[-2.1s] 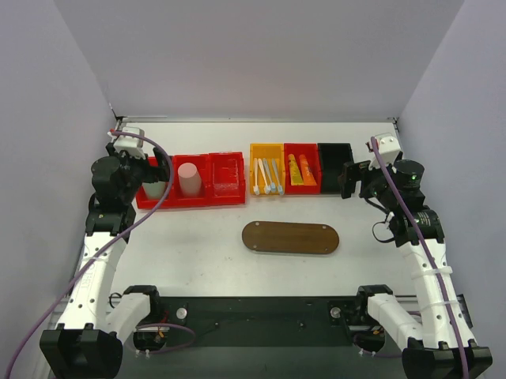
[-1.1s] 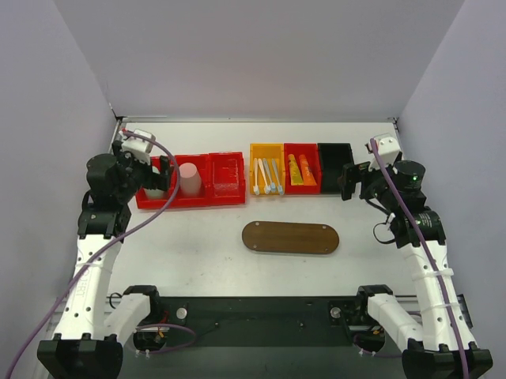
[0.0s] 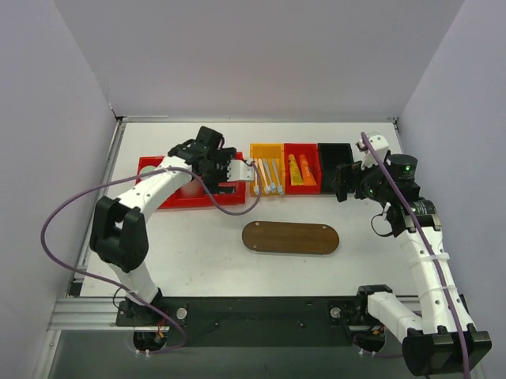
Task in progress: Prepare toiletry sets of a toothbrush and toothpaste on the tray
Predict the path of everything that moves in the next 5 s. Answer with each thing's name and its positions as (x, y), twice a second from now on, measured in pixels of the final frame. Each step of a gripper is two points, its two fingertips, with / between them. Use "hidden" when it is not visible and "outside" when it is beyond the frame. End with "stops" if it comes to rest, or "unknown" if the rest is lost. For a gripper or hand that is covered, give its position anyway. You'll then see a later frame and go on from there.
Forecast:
clear plastic holder: (226, 177) (227, 177) (229, 176) (230, 169) (237, 142) (255, 172) (259, 182) (259, 182) (261, 187) (270, 193) (289, 209)
robot's left gripper: (220, 165)/(219, 190) (227, 165)/(225, 185) (228, 182)/(228, 183) (228, 176)/(228, 178) (229, 154)/(229, 156) (246, 185)/(247, 187) (252, 198)/(252, 200) (253, 198)/(253, 201) (254, 203)/(254, 205) (250, 186)/(256, 211) (233, 165)/(245, 190)
robot's right gripper: (332, 183)/(360, 175) (331, 184)/(358, 175) (331, 184)/(358, 175) (331, 184)/(358, 175) (326, 178)/(352, 169) (300, 163)/(321, 153) (283, 182)/(301, 173) (276, 190)/(290, 183) (274, 190)/(275, 190) (284, 189)/(285, 188) (306, 219)/(308, 218)

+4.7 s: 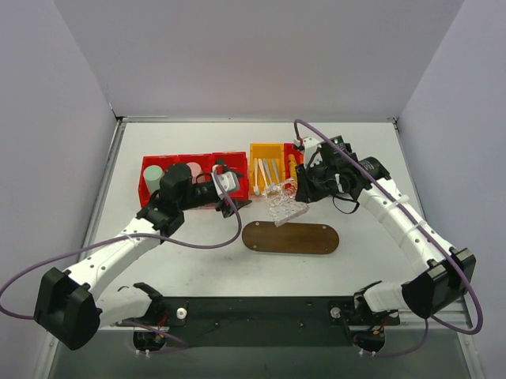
clear plastic holder: (285, 202) (292, 215) (297, 226) (295, 228) stops
robot's left gripper: (243, 176)/(252, 201) (226, 162)/(239, 185) (228, 164)/(241, 187) (236, 169)/(248, 192) (239, 172)/(250, 194) (252, 183)/(261, 206) (253, 187)/(263, 210) (203, 152)/(222, 171) (185, 145)/(202, 165) (188, 161)/(203, 178) (186, 162)/(202, 179)
robot's right gripper: (297, 199)/(298, 199) (309, 225)/(310, 224) (308, 226)/(309, 226) (305, 227)/(306, 227) (304, 226)/(308, 227) (308, 222)/(315, 223) (321, 218)/(327, 216) (325, 217)/(338, 213) (321, 209)/(341, 201) stops

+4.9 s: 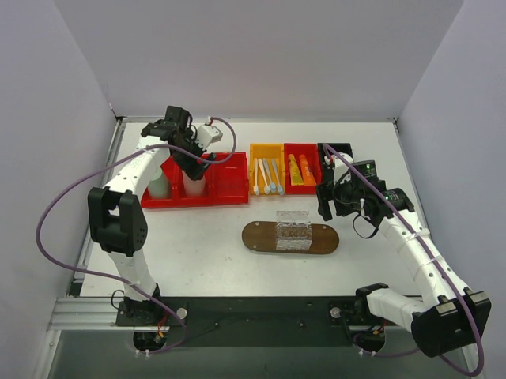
pink cup: (193, 179) (193, 179) (194, 172) (205, 152) (233, 142) (246, 148) (252, 156) (254, 163) (286, 179) (328, 200) (336, 212)
robot's left gripper: (186, 162)/(202, 179) (189, 168)/(201, 182) (188, 160)/(200, 175) (184, 127)/(200, 143) (216, 127)/(225, 141) (227, 131)/(227, 146) (236, 141)/(234, 157) (239, 146)/(237, 163) (228, 142)/(234, 160) (216, 144)/(227, 165) (212, 150)/(224, 172)
robot's right gripper: (320, 211)/(340, 203) (320, 214)/(339, 206) (320, 213)/(339, 205) (316, 180)/(336, 172) (292, 162)/(305, 154) (280, 161)/(289, 153) (271, 165)/(278, 157) (266, 165)/(266, 165) (296, 169)/(296, 168) (346, 199)/(346, 199) (357, 216)/(357, 216)

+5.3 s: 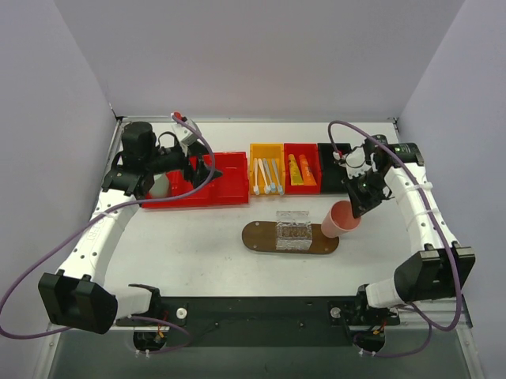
pink cup: (340, 219) (334, 222) (332, 224) stops
robot's left gripper: (211, 151)/(223, 173) (210, 152)/(222, 174) (209, 151)/(222, 174) (208, 151)/(221, 174) (208, 156)/(221, 179) (208, 156)/(221, 179) (207, 157)/(220, 180) (194, 155)/(211, 176) (151, 151)/(175, 167) (135, 163)/(158, 175) (140, 166)/(163, 175)
robot's right gripper: (355, 217)/(355, 217) (347, 217)/(347, 217) (344, 219)/(344, 219) (343, 220)/(343, 220) (342, 221)/(342, 221) (341, 222)/(342, 221) (339, 223)/(344, 221) (337, 212)/(346, 207) (333, 197)/(351, 187) (331, 200)/(350, 190) (332, 205)/(350, 195)

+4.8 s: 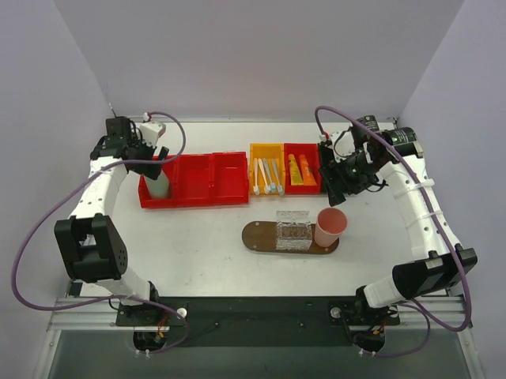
green cup: (157, 182) (157, 182) (157, 181) (162, 174) (189, 150) (223, 148) (239, 153) (242, 157) (247, 160) (268, 148) (277, 142)
robot's left gripper: (137, 162)/(160, 173) (143, 170)/(165, 179) (148, 172)/(165, 179) (143, 155)/(161, 164) (160, 127)/(177, 137) (203, 135)/(207, 148) (220, 139)/(219, 152) (222, 143)/(220, 154) (221, 145)/(223, 159) (208, 128)/(221, 137) (238, 139)/(256, 148)
robot's right gripper: (332, 204)/(350, 194) (331, 204)/(350, 194) (332, 205)/(350, 195) (333, 193)/(352, 183) (318, 172)/(336, 161) (285, 164)/(297, 154) (274, 155)/(280, 146) (256, 159)/(257, 159) (263, 162)/(263, 162) (293, 149)/(293, 149) (295, 146)/(295, 146)

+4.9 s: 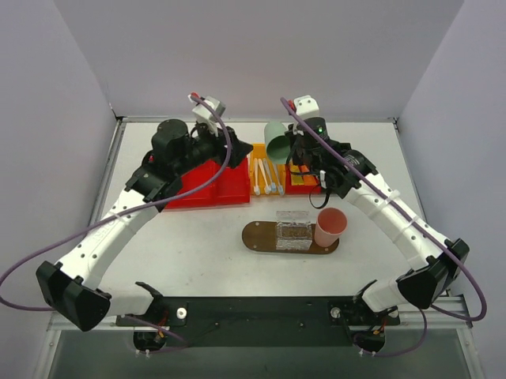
green cup: (277, 143) (277, 139) (276, 141) (274, 142) (267, 156) (258, 178) (251, 210) (250, 222) (250, 224) stops
robot's left gripper: (235, 136)/(253, 146) (251, 148)/(268, 157) (257, 147)/(269, 152) (261, 143)/(262, 143) (251, 152)/(252, 152) (248, 170)/(248, 171) (245, 199)/(245, 200) (245, 209)/(245, 210) (246, 210)/(246, 211) (247, 211)/(247, 212) (247, 214)/(247, 215)
robot's right gripper: (295, 146)/(295, 146) (295, 144)/(295, 144) (291, 146)/(291, 146) (284, 150)/(284, 150) (298, 145)/(320, 142) (325, 141)/(348, 139) (329, 146)/(352, 144) (329, 149)/(352, 147) stops

